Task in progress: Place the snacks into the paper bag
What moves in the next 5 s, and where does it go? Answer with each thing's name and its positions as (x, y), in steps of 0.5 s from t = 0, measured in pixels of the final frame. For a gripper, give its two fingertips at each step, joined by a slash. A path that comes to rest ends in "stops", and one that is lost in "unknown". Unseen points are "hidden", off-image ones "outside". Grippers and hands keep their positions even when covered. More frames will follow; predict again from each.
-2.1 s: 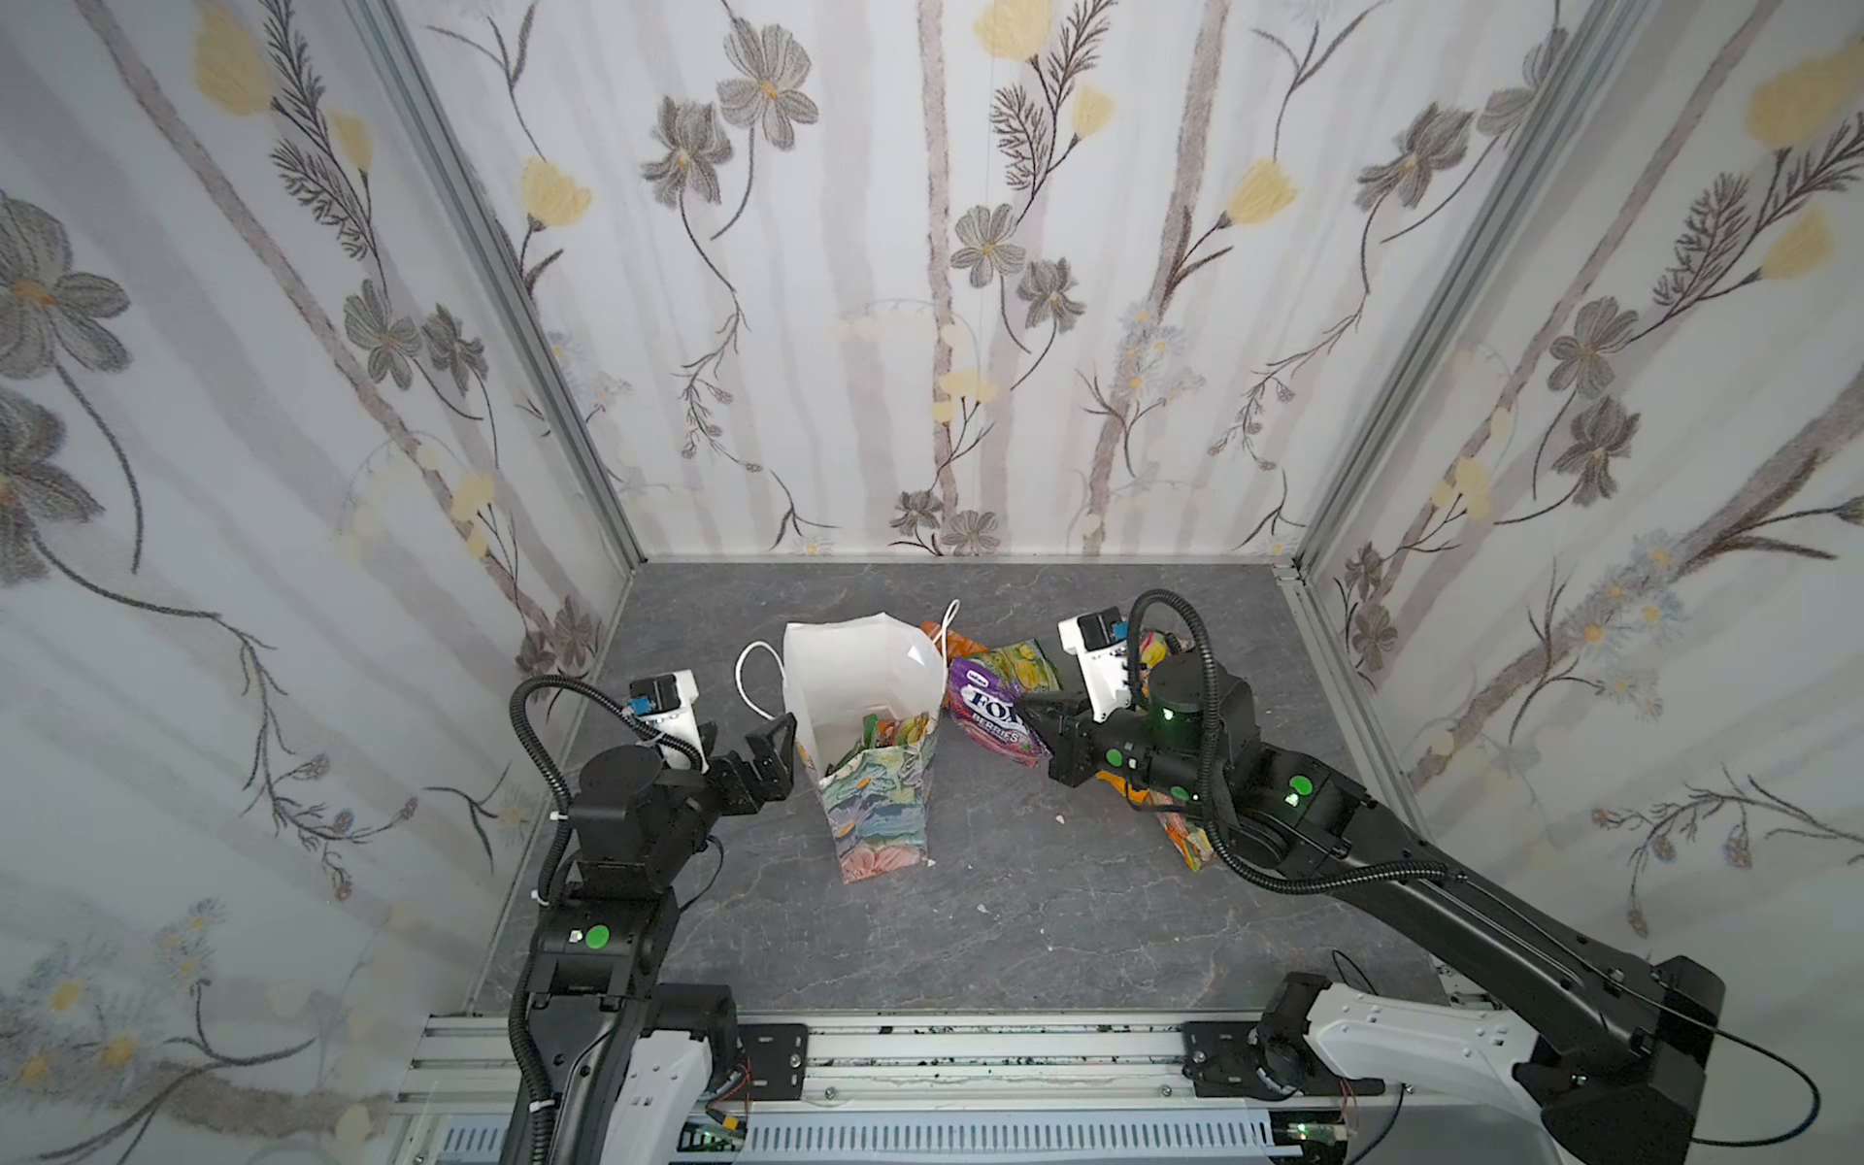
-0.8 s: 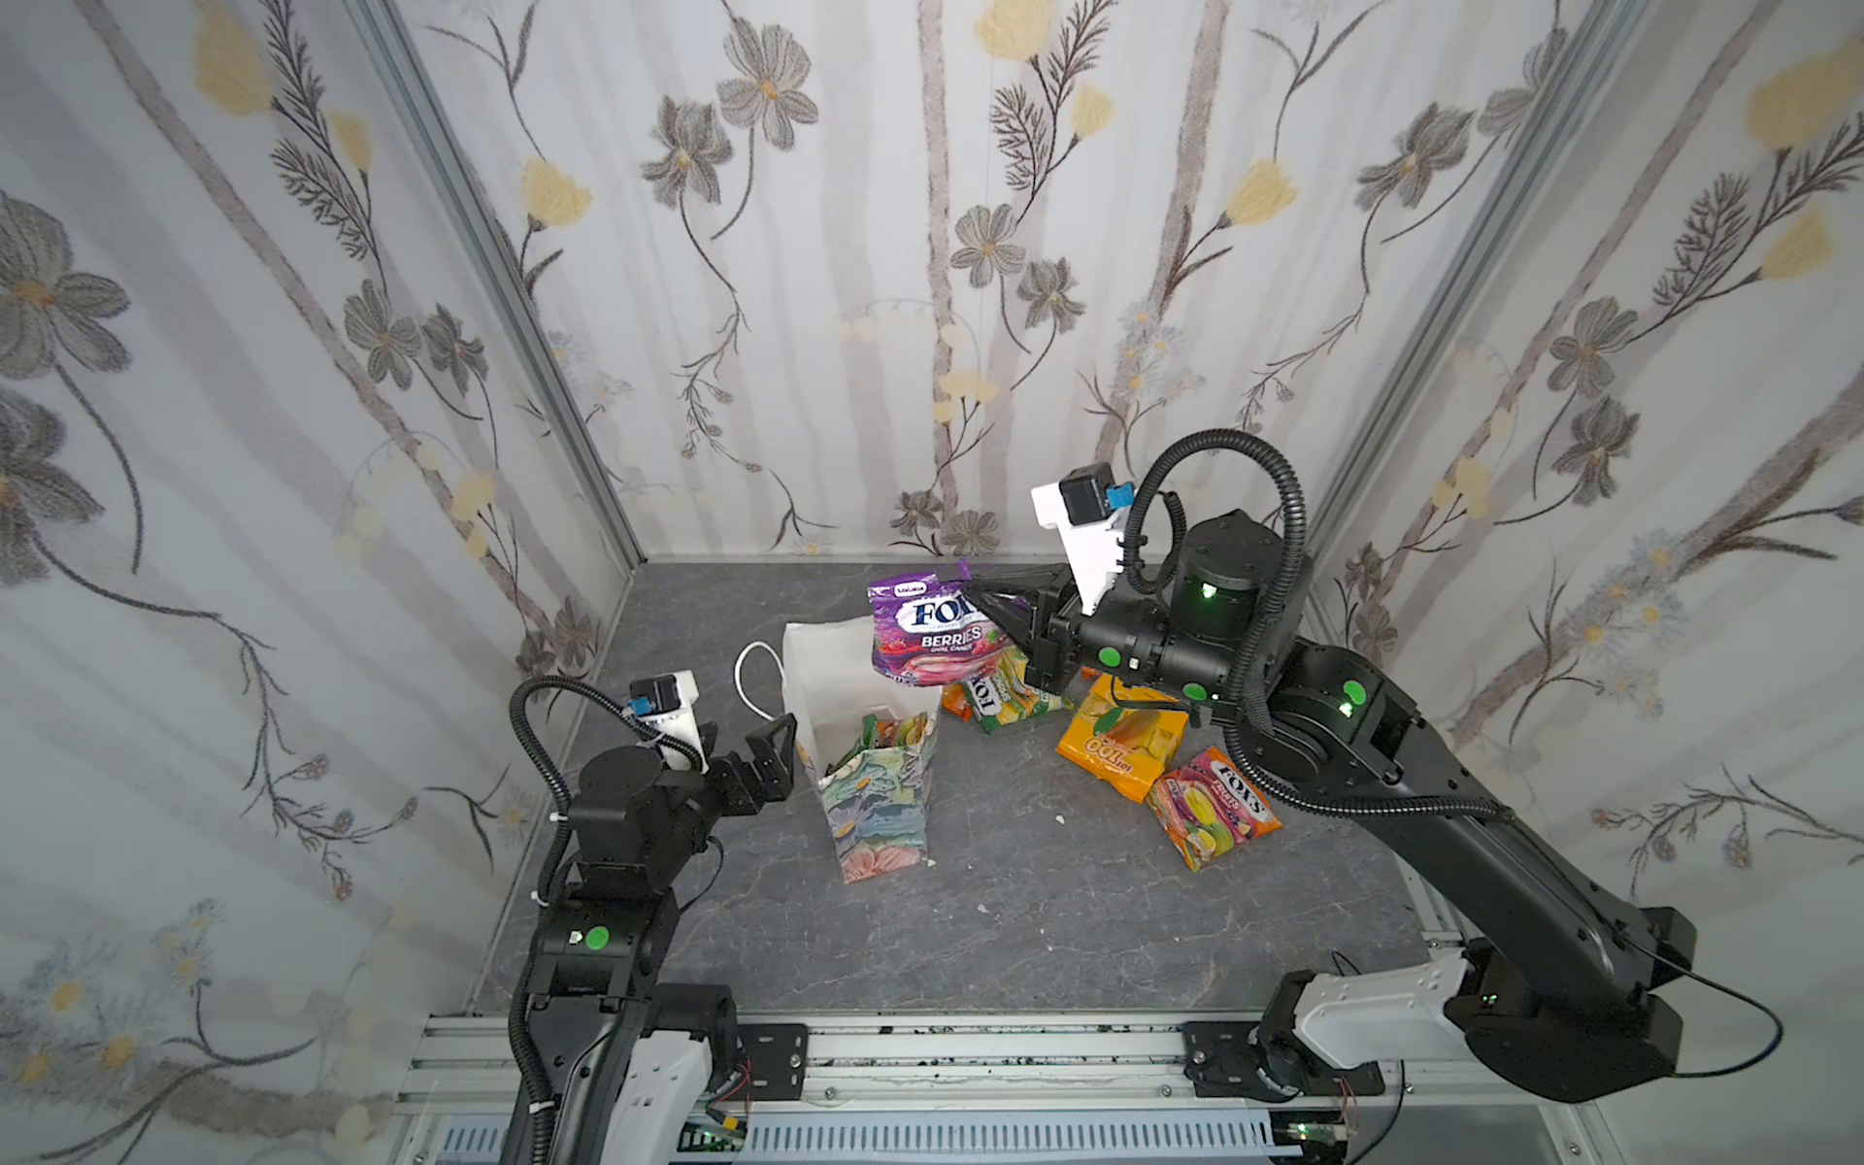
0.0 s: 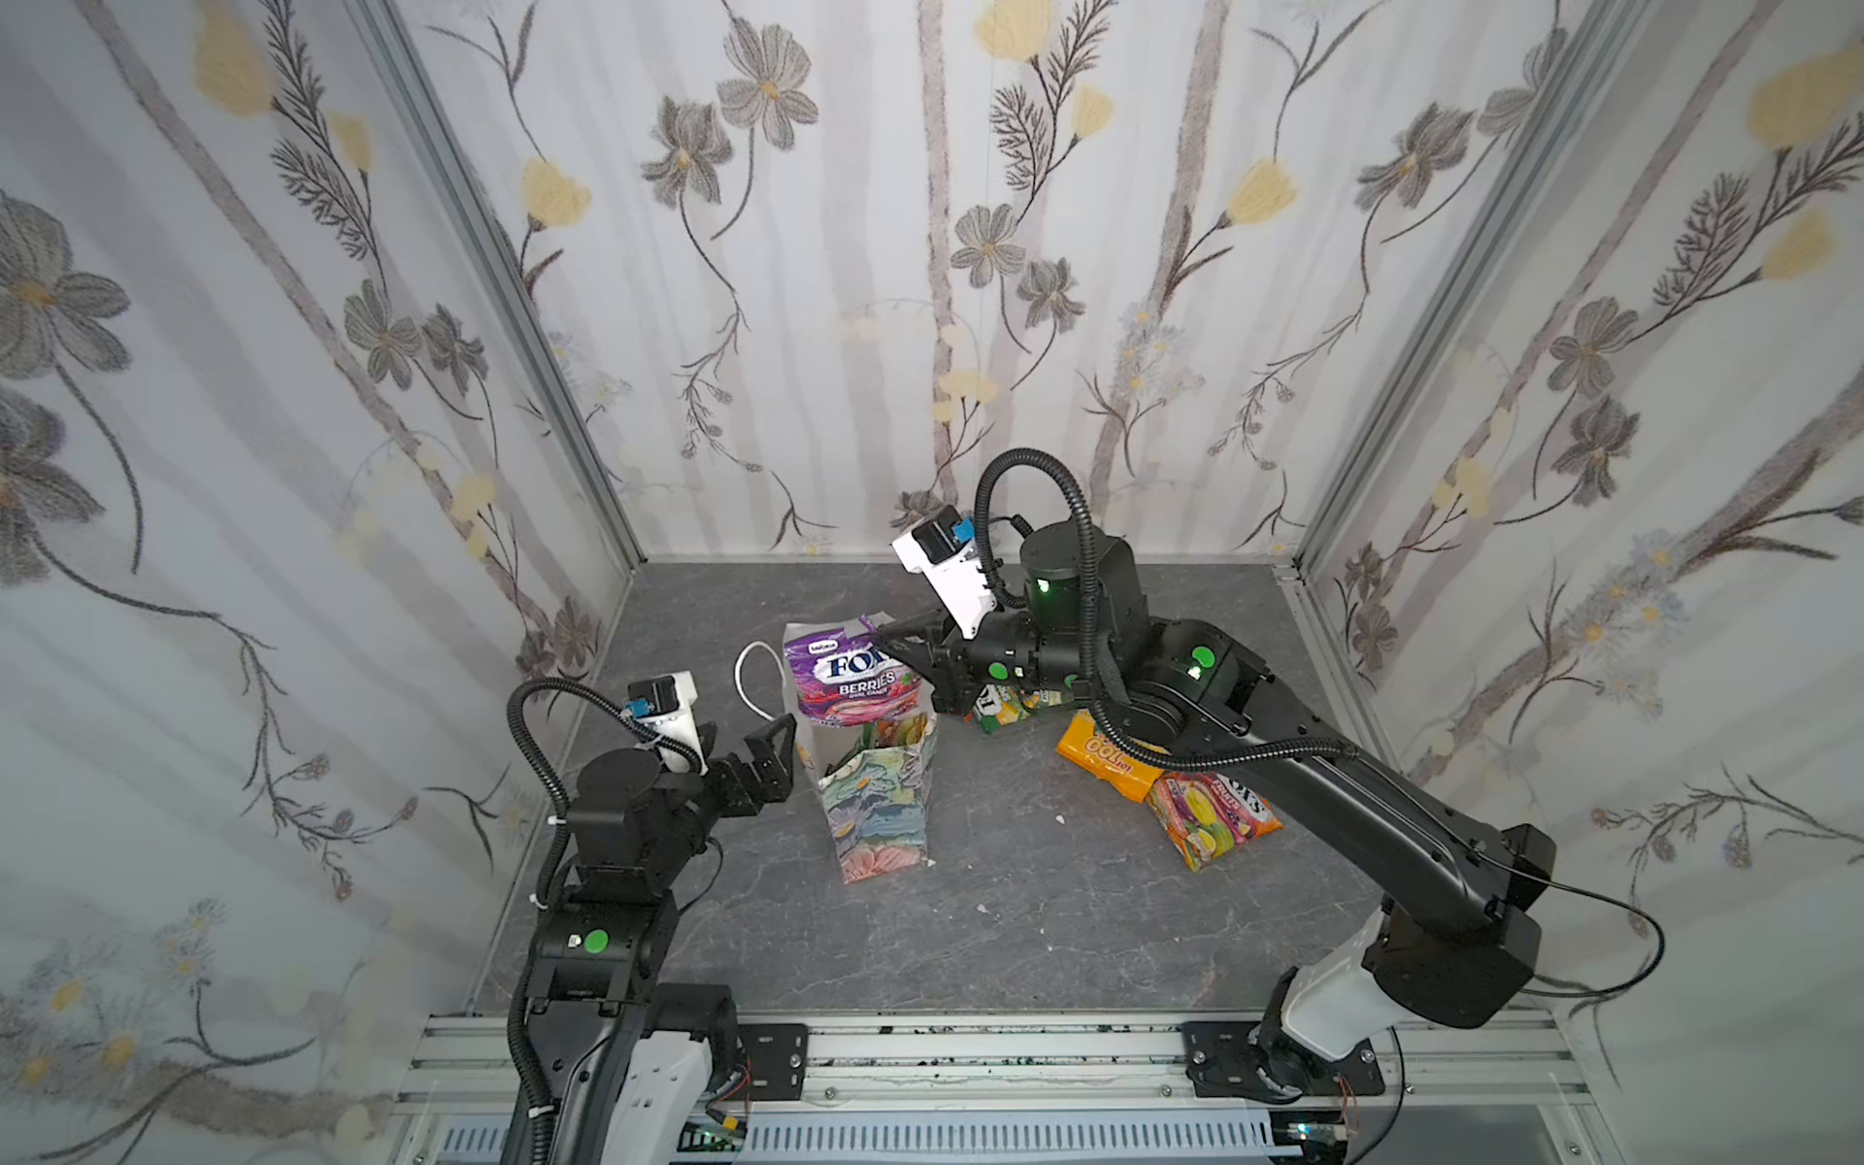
purple Fox's candy packet: (850, 673) (856, 711) (856, 742) (859, 755) hidden hidden hidden hidden hidden hidden hidden
robot's right gripper: (875, 639)/(876, 638) (872, 677)/(872, 676) (869, 701)/(870, 699) (871, 709)/(871, 708) (863, 713)/(875, 694) (859, 714)/(879, 681) (946, 695)/(994, 659) (935, 694)/(978, 672) (899, 680)/(900, 679) (945, 690)/(946, 689) (943, 692)/(944, 691)

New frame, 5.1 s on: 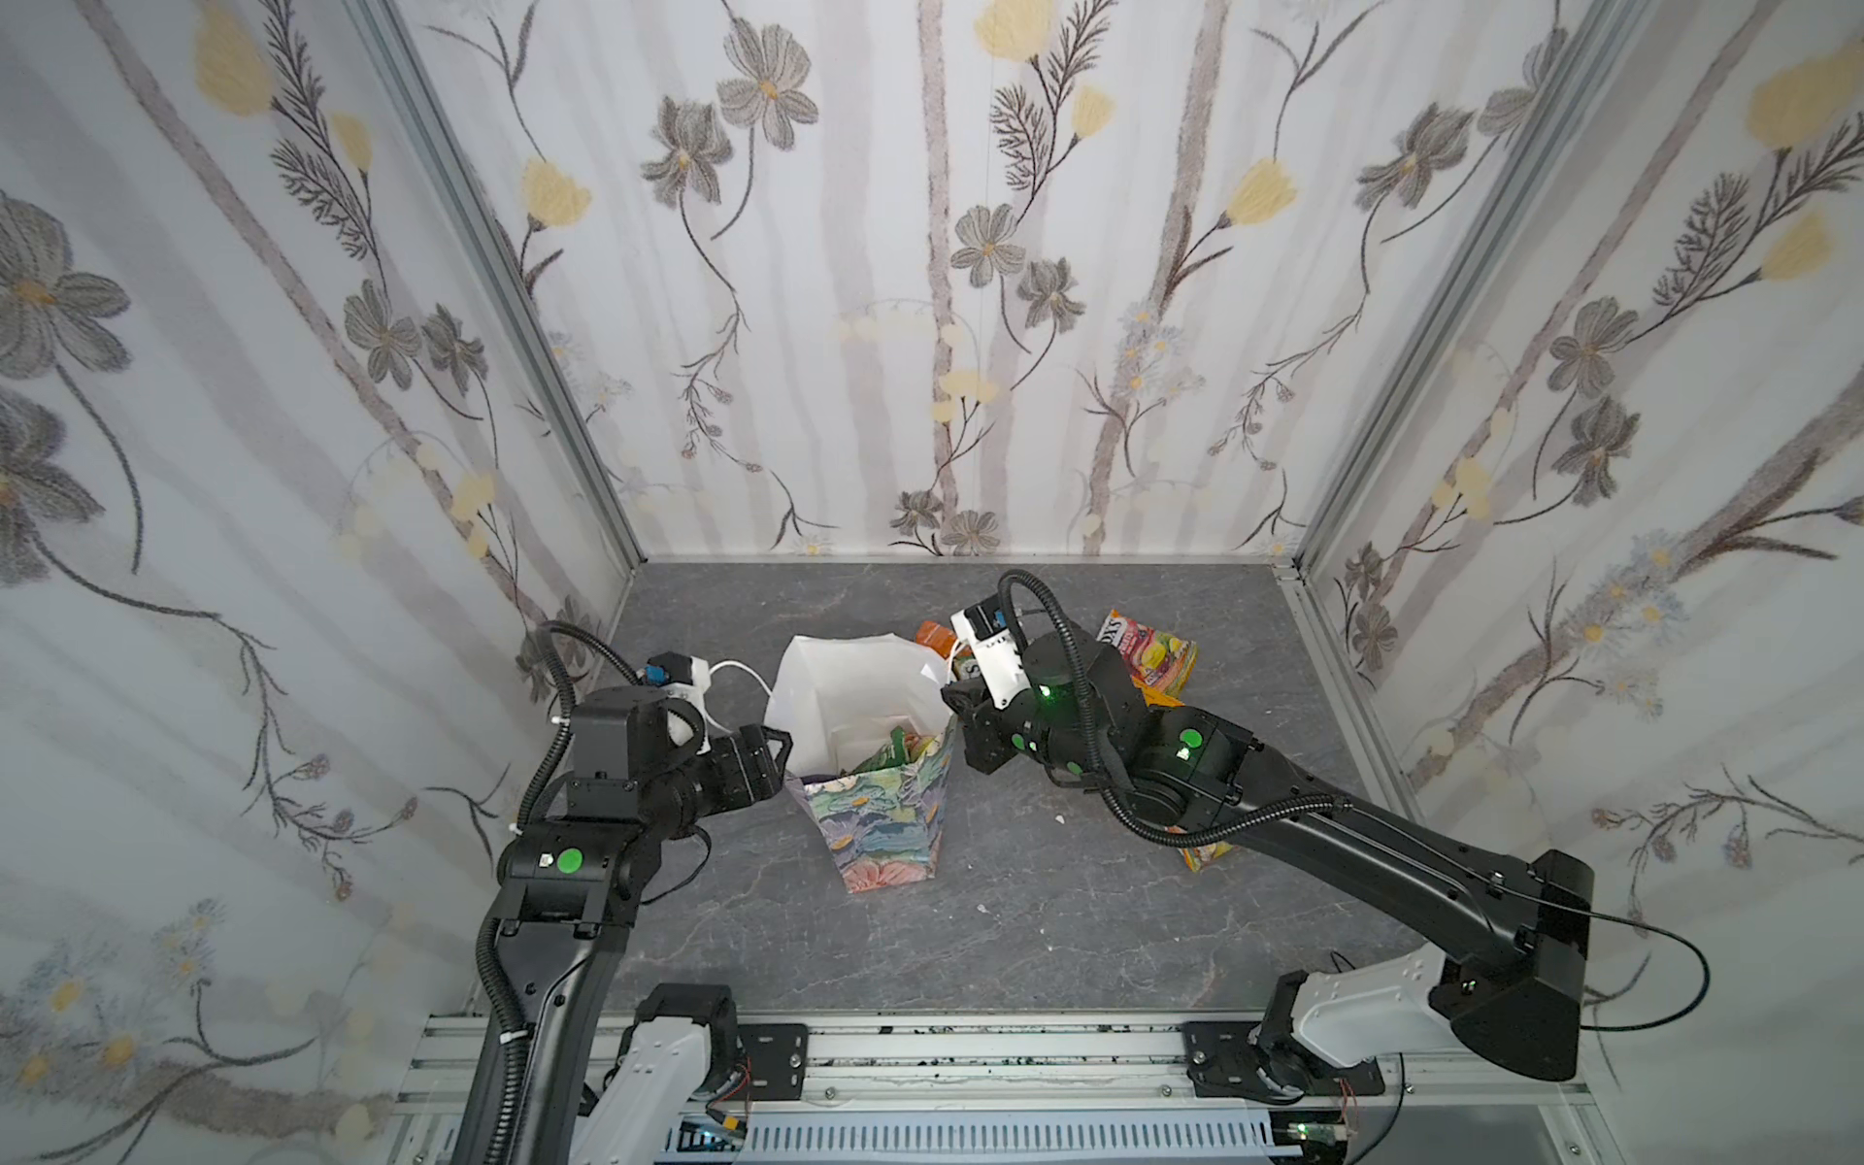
orange and pink Fox's candy packet: (1212, 807) (1212, 807) (1212, 807) (1212, 807) hidden hidden (1212, 807) (1212, 807) (1209, 807) (1165, 818) (1159, 818)
robot's left gripper: (733, 754)/(791, 740) (779, 755)/(798, 750) (783, 729)/(787, 728) (790, 719)/(801, 717) (766, 712)/(795, 708) (740, 717)/(793, 711) (744, 771)/(800, 761) (779, 783)/(828, 776) (794, 768)/(840, 767) (798, 760)/(844, 762) (767, 747)/(823, 745)
robot's right gripper: (943, 694)/(945, 694) (947, 702)/(948, 701) (925, 694)/(926, 693) (921, 706)/(922, 706) (921, 717)/(958, 686) (1069, 702)/(1129, 693) (1145, 758)/(1215, 767) (1166, 783)/(1234, 802) (1152, 788)/(1216, 806) (1099, 798)/(1154, 811) (1150, 774)/(1210, 797)

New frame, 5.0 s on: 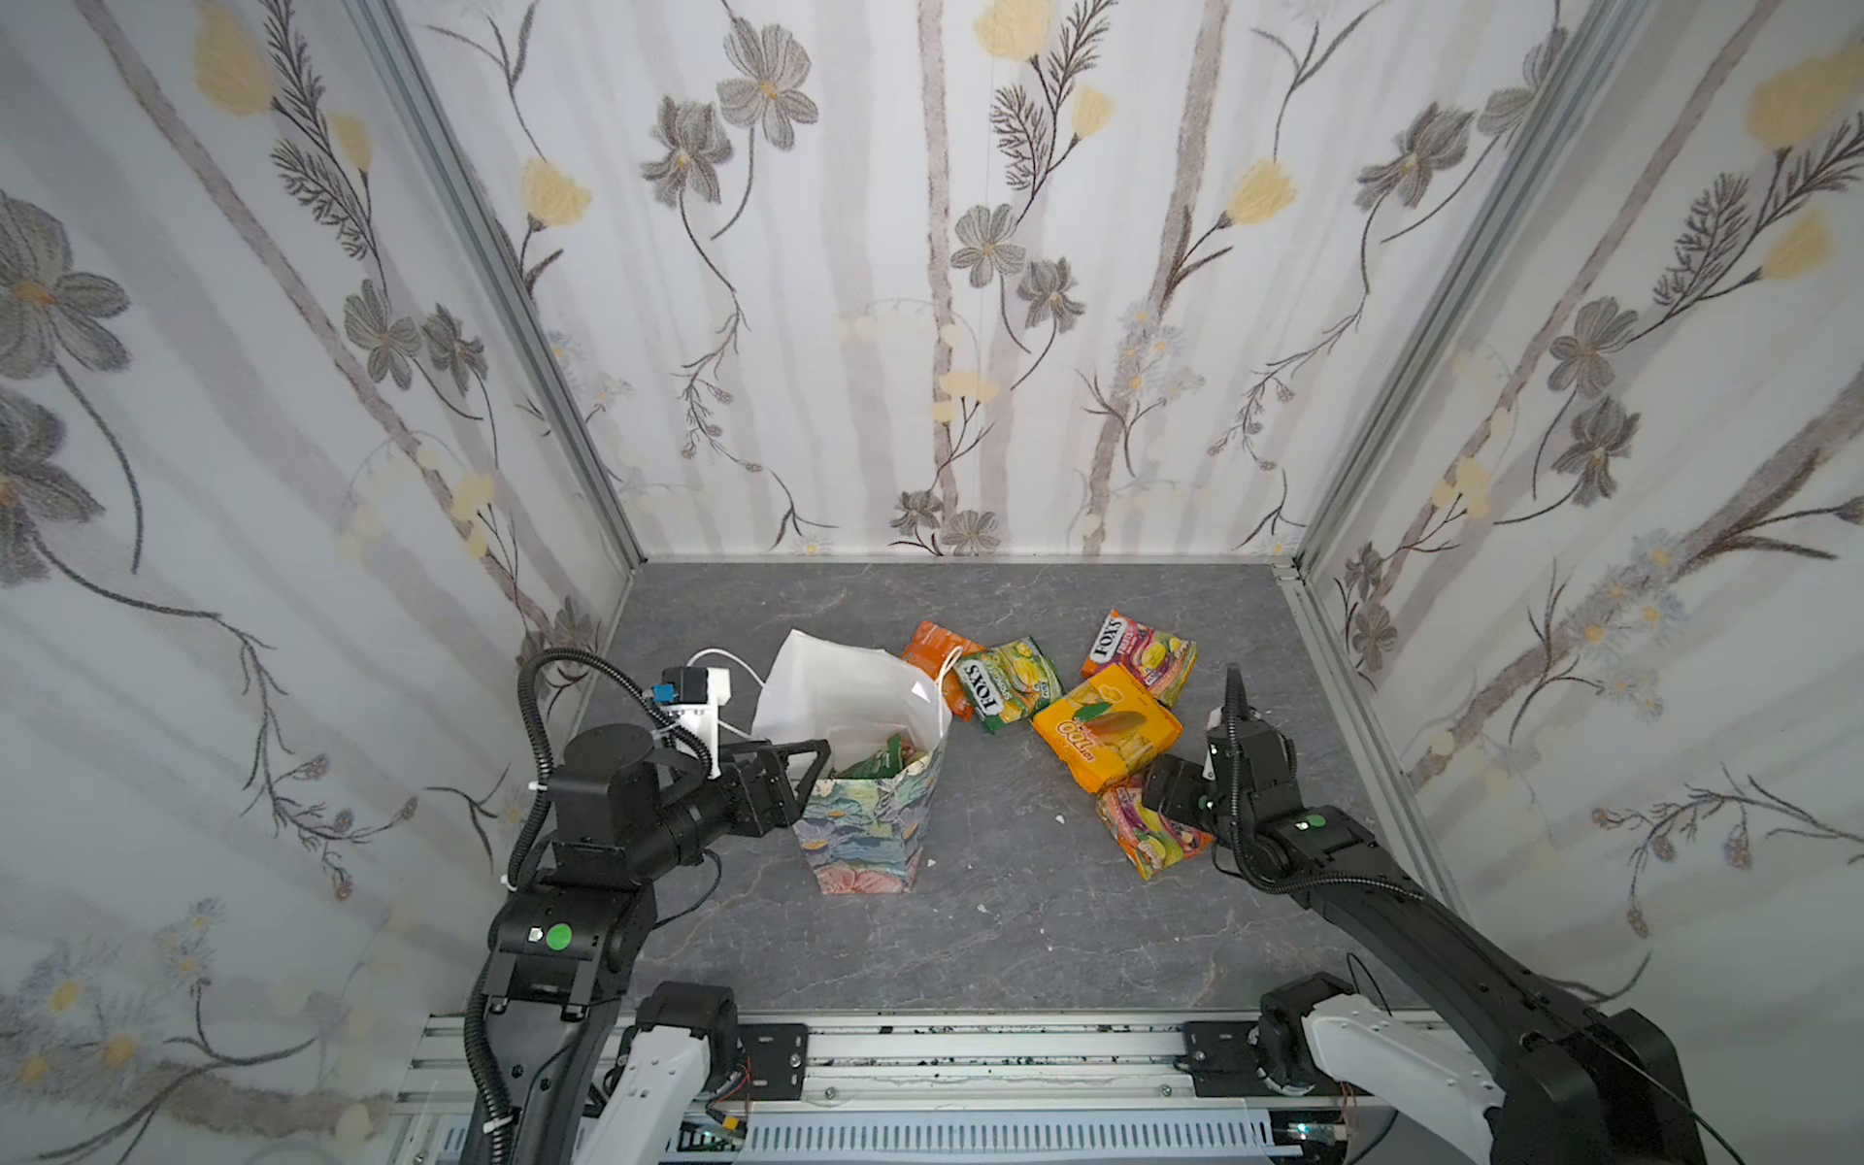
orange and pink Fox's candy packet: (1159, 818) (1159, 818) (1159, 818) (1159, 818) (1163, 815) (1175, 799) (1170, 722) (1098, 658) (1011, 649) (923, 653) (852, 657)
robot's left gripper: (773, 747)/(827, 746) (752, 757)/(812, 751) (741, 733)/(807, 726) stops
robot's right gripper: (1142, 775)/(1202, 796) (1191, 796)/(1247, 833) (1181, 817)/(1229, 859) (1190, 818)/(1218, 847) (1198, 820)/(1208, 832) (1210, 794)/(1211, 795) (1202, 713)/(1203, 713) (1118, 639)/(1119, 639) (1051, 566)/(1052, 565) (910, 584)/(911, 584) (860, 640)/(861, 639)

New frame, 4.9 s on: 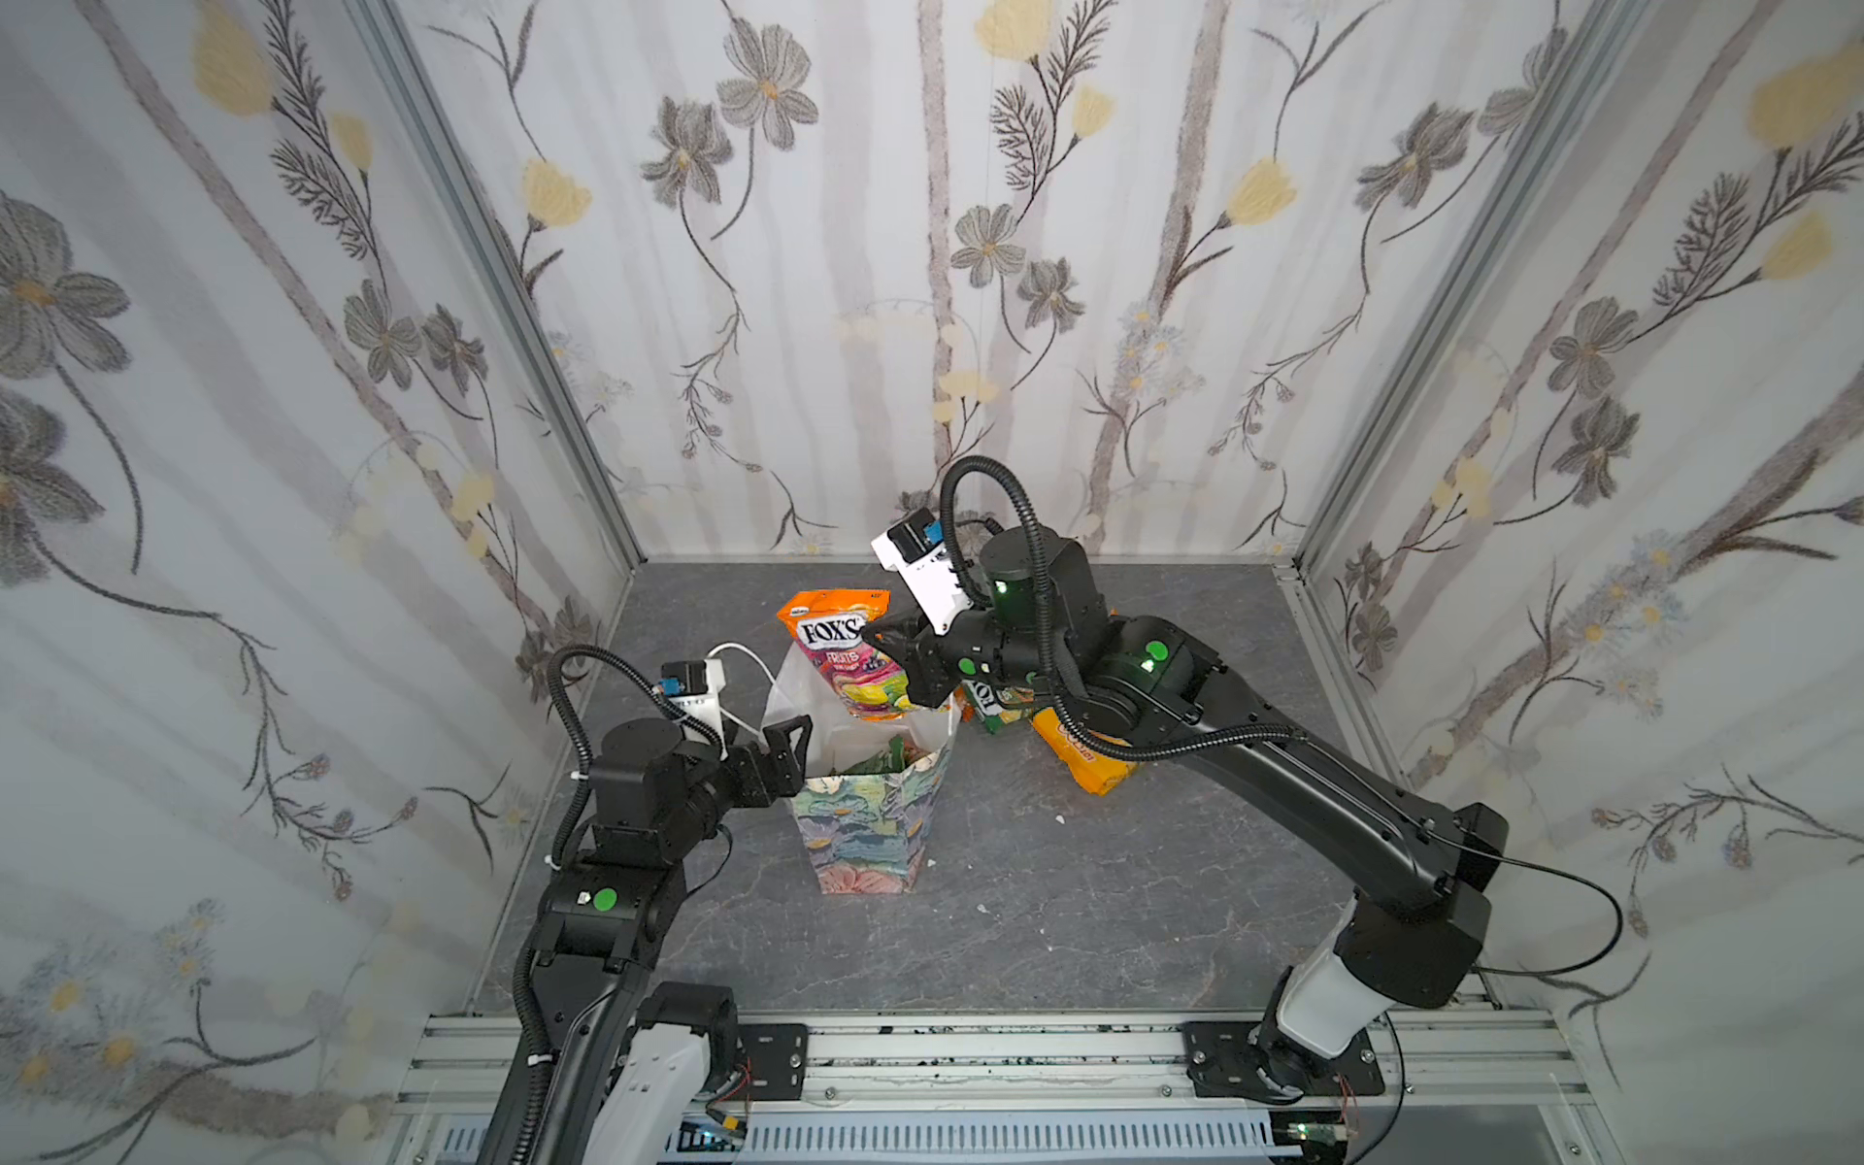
orange and pink Fox's candy packet: (853, 655) (847, 666) (846, 693) (850, 727) stops
robot's left gripper: (737, 725)/(807, 721) (738, 725)/(808, 721) (738, 725)/(808, 721) (738, 725)/(808, 721) (724, 723)/(797, 719) (694, 720)/(773, 712) stops
robot's right gripper: (864, 632)/(865, 631) (857, 649)/(857, 647) (856, 644)/(860, 640) (862, 640)/(876, 626) (878, 640)/(892, 626) (1014, 605)/(1039, 593) (1079, 706)/(1114, 696) (1103, 773)/(1140, 770) (1083, 792)/(1118, 791) (1092, 790)/(1122, 791) (1083, 782)/(1103, 783)

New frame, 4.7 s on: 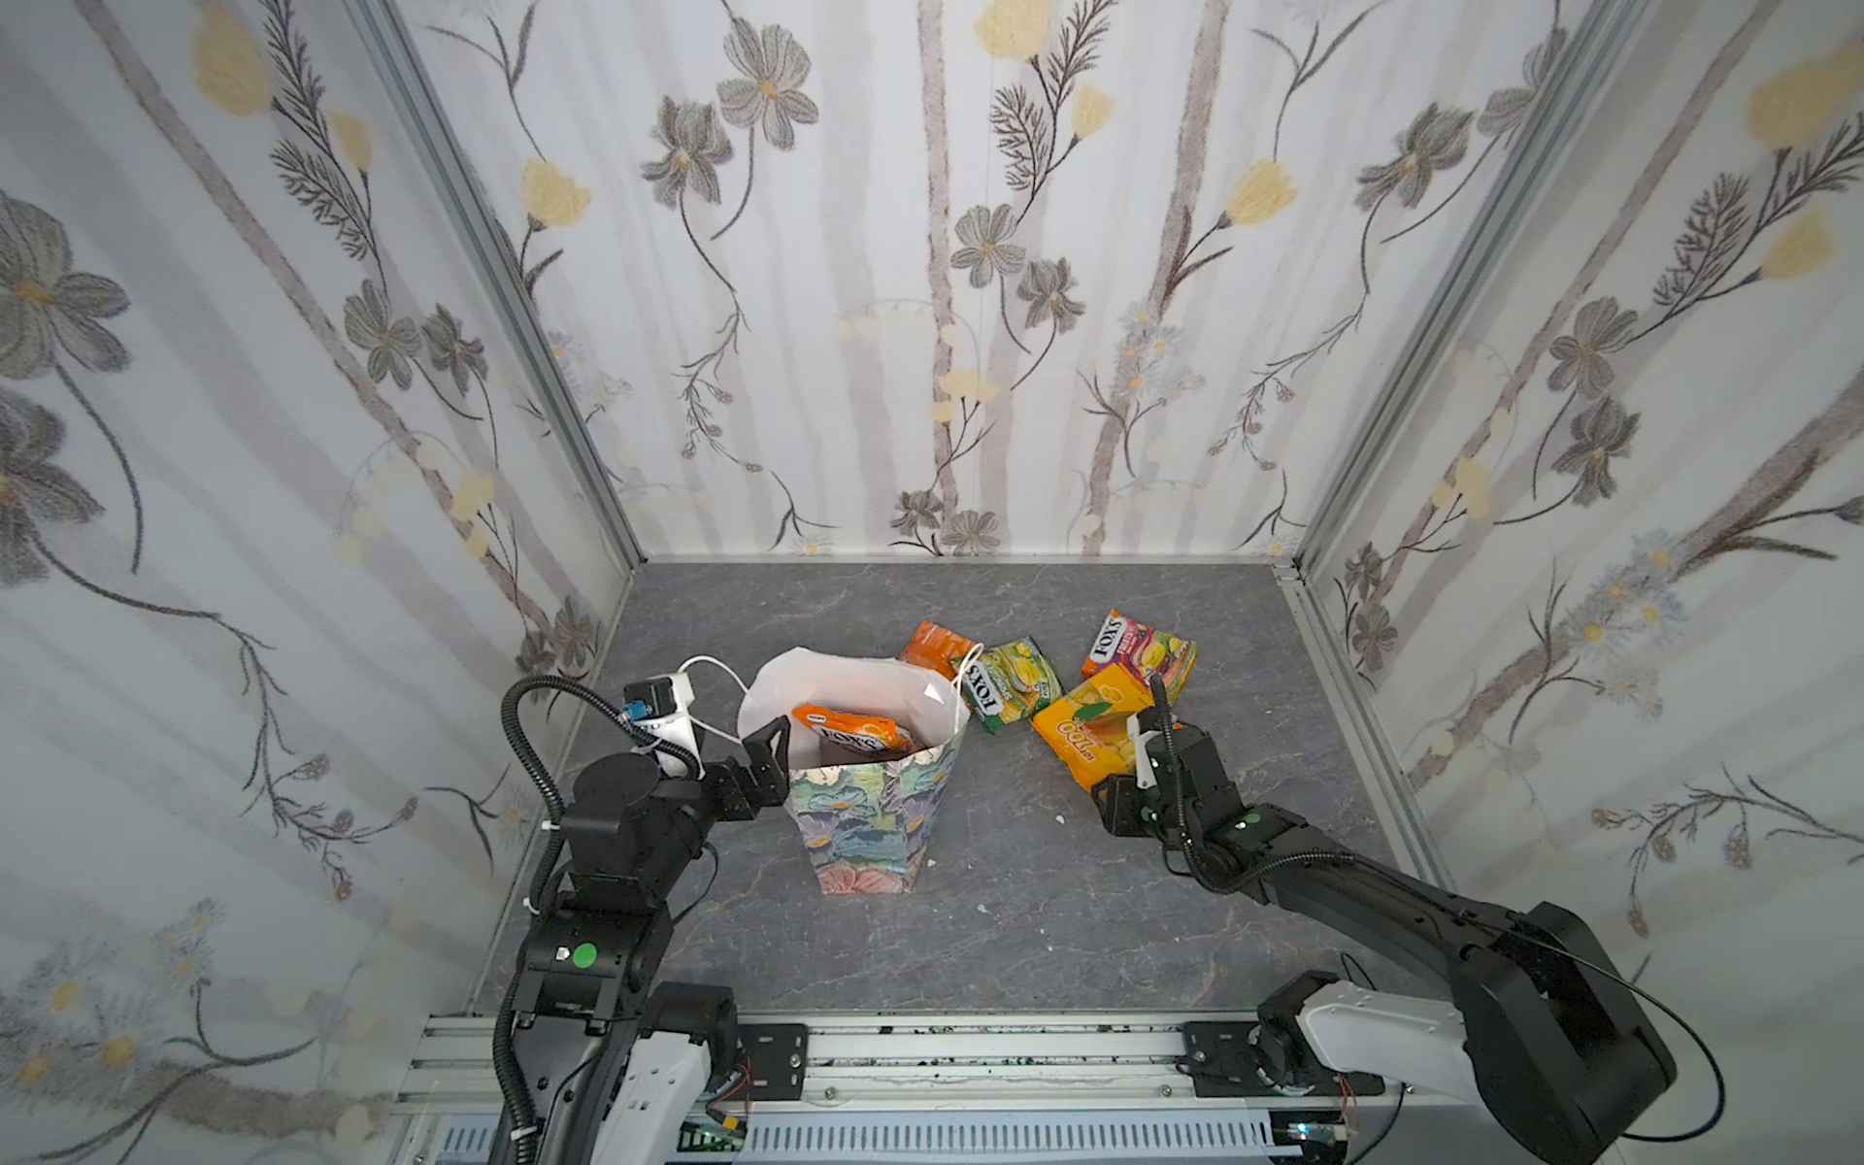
yellow snack pouch: (1107, 728) (1102, 726) (1101, 725) (1099, 725) (1095, 722) (1093, 718) (1092, 727) (1084, 739) (1089, 713) (1057, 651) (1027, 611)
robot's right gripper: (1092, 792)/(1119, 794) (1079, 781)/(1099, 782) (1075, 791)/(1095, 792) (1071, 781)/(1092, 782) (1060, 780)/(1074, 780) (1060, 763)/(1060, 763) (1072, 739)/(1073, 739) (1088, 704)/(1089, 704) (1093, 683)/(1094, 682) (1079, 616)/(1080, 616) (1063, 573)/(1064, 573)

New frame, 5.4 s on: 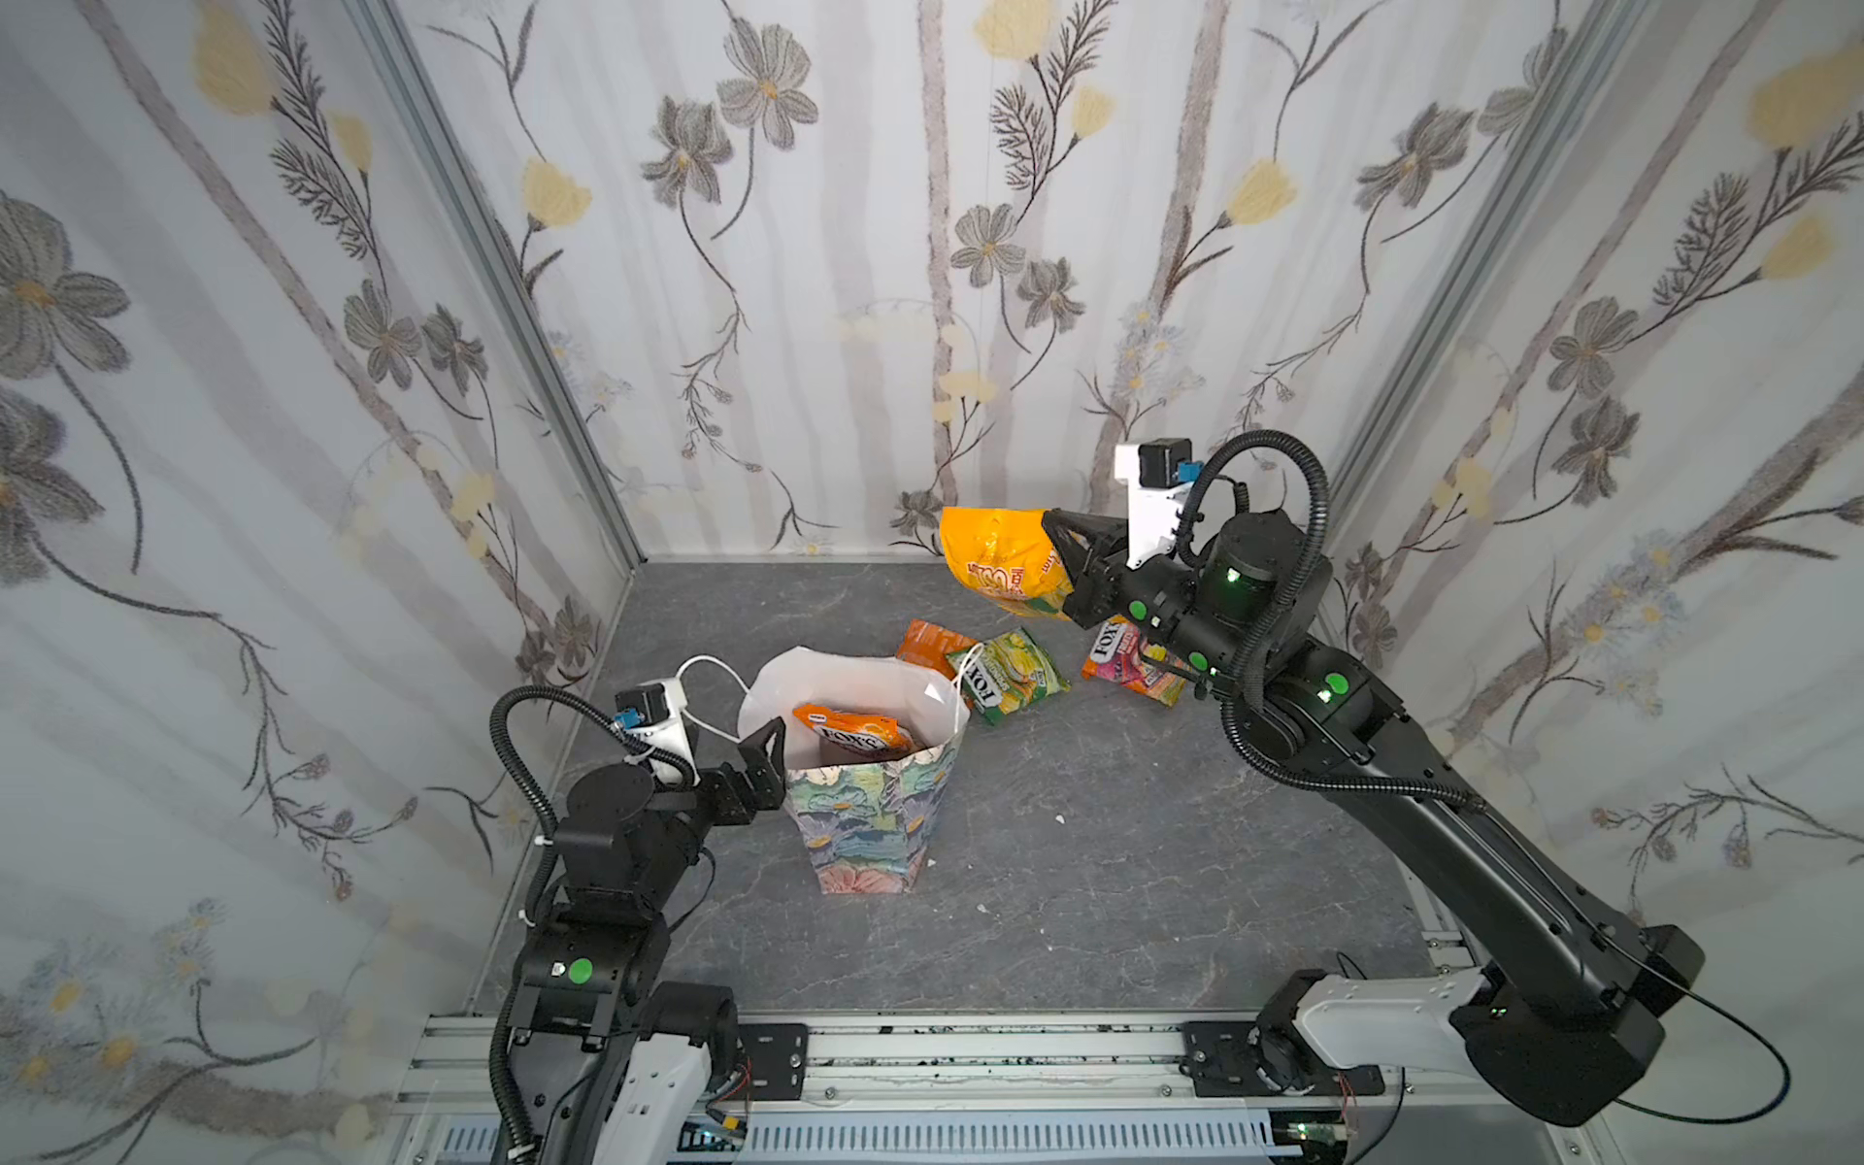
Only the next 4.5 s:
yellow snack pouch: (1008, 559) (940, 549) (863, 610) (829, 656) (818, 672) (822, 689) (839, 723) (856, 756) stops
robot's right gripper: (1044, 518)/(1045, 518) (982, 488)/(983, 487) (889, 558)/(890, 557) (855, 602)/(856, 601) (844, 620)/(845, 619) (846, 624)/(848, 623) (845, 656)/(846, 655) (837, 654)/(845, 645) (860, 640)/(883, 616) (948, 669)/(988, 639)

